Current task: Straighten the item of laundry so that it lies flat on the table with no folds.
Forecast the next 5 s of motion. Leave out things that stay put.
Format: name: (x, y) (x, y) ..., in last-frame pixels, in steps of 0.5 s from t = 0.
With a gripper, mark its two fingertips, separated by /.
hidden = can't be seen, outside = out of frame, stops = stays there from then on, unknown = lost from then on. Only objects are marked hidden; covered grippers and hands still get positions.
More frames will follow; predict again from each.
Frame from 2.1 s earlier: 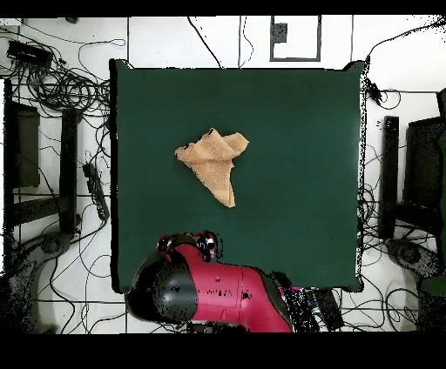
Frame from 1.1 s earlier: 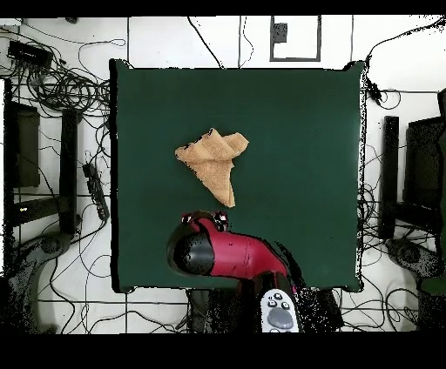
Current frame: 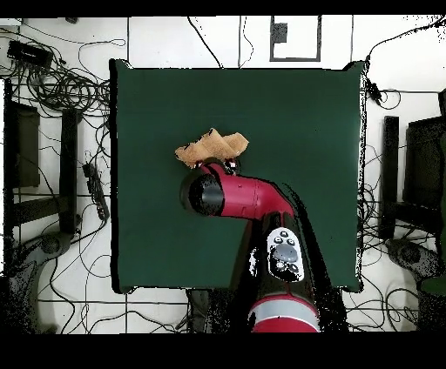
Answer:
gripper: (215, 160)/(229, 160) (228, 151)/(242, 152) (227, 160)/(240, 160) (224, 159)/(237, 159) (215, 154)/(229, 153) (202, 165)/(216, 163) (208, 170)/(221, 168) (222, 176)/(235, 175) (227, 184)/(240, 184) stops

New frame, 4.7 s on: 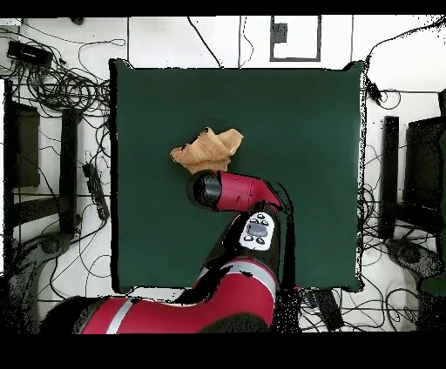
gripper: (227, 185)/(240, 185) (225, 181)/(238, 181) (221, 182)/(234, 184) (216, 189)/(228, 191) (215, 191)/(227, 192) (215, 191)/(215, 191) (221, 193)/(221, 193) (231, 191)/(231, 191) (250, 169)/(250, 169) (247, 134)/(259, 140) (227, 137)/(241, 143)

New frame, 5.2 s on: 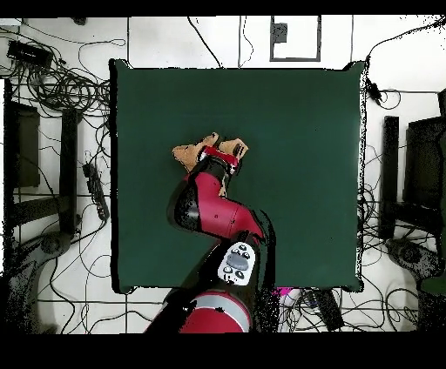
tan towel: (210, 164) (210, 164) (211, 165) (209, 167) (205, 171) (203, 174) stops
gripper: (226, 139)/(239, 145) (228, 144)/(240, 151) (228, 151)/(239, 158) (222, 152)/(232, 160) (220, 159)/(220, 159) (219, 161)/(219, 161) (218, 161)/(218, 161) (234, 154)/(234, 154) (244, 168)/(254, 177) (231, 171)/(241, 179) (219, 158)/(230, 166)

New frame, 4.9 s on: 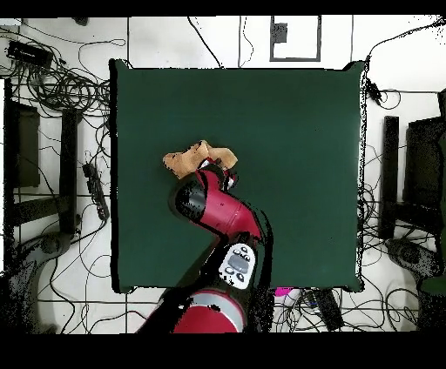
tan towel: (201, 173) (201, 172) (201, 172) (194, 177) (188, 180) (183, 183) (177, 190) (171, 199) (170, 205) (167, 213) (167, 215)
gripper: (223, 161)/(233, 169) (214, 152)/(225, 161) (221, 148)/(232, 156) (204, 159)/(214, 167) (186, 169)/(197, 177) (185, 161)/(196, 168) (167, 174)/(178, 181) (152, 204)/(165, 211) (146, 210)/(158, 217) (126, 240)/(141, 248) (149, 244)/(163, 252)

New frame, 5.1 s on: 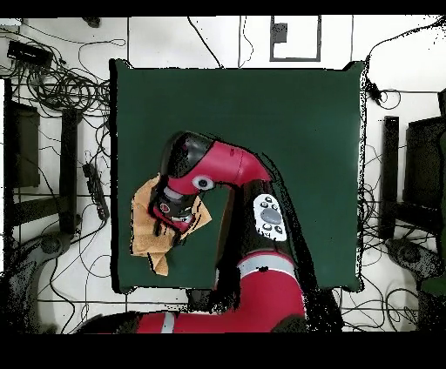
tan towel: (167, 215) (167, 215) (167, 215) (167, 215) (167, 215) (167, 215) (167, 215) (167, 215) (167, 215) (170, 213) (185, 200)
gripper: (161, 234)/(174, 243) (191, 172)/(203, 178) (172, 162)/(185, 171) (178, 164)/(190, 175) (194, 164)/(204, 175) (187, 180)/(196, 189) (172, 211)/(182, 220) (185, 214)/(195, 222) (186, 214)/(195, 222) (187, 211)/(197, 218) (210, 182)/(221, 188)

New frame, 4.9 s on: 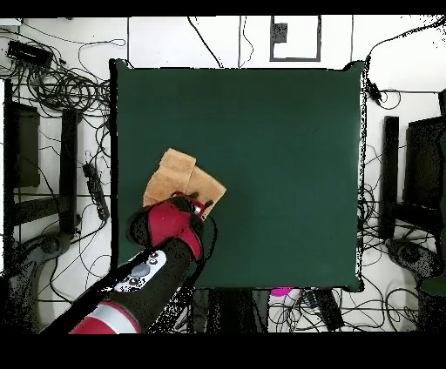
tan towel: (179, 203) (206, 186) (222, 176) (222, 176) (222, 176) (222, 176) (222, 176) (222, 176) (221, 180) stops
gripper: (201, 193)/(212, 199) (242, 162)/(253, 169) (271, 164)/(281, 172) (279, 166)/(289, 174) (272, 161)/(283, 169) (263, 151)/(274, 159) (251, 155)/(261, 164) (233, 160)/(242, 169) (215, 170)/(225, 177) (212, 173)/(223, 180) (213, 167)/(222, 176)

